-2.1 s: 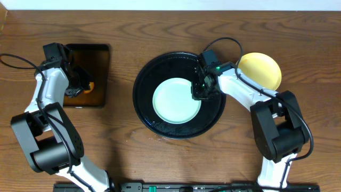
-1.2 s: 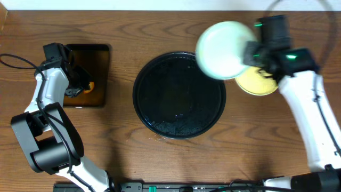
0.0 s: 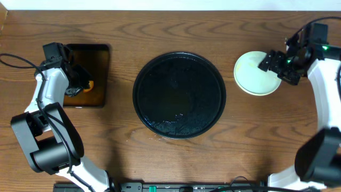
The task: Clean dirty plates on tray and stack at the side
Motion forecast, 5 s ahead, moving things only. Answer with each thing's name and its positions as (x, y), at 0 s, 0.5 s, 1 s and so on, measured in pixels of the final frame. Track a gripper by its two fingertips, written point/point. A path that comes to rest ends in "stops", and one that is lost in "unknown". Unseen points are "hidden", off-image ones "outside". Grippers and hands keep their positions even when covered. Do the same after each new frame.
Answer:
robot's left gripper: (84, 85)/(85, 84) (78, 86)/(91, 75) (62, 71)/(79, 59) (62, 81)/(81, 68) stops
robot's right gripper: (257, 65)/(277, 75) (216, 70)/(238, 73) (215, 77)/(240, 76) (231, 120)/(259, 110) (233, 121)/(262, 111) (234, 116)/(263, 106) (237, 112)/(265, 105) (241, 112)/(269, 105) (246, 111)/(275, 107) (249, 110)/(279, 108) (249, 110)/(280, 108)

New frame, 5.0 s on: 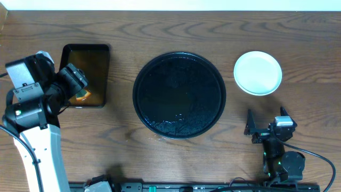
robot's left gripper: (62, 82)/(81, 68) (67, 88)/(86, 75) (105, 107)/(124, 103) (106, 115)/(125, 112) (105, 114)/(125, 113) (103, 109)/(124, 109) (97, 109)/(119, 108) stops

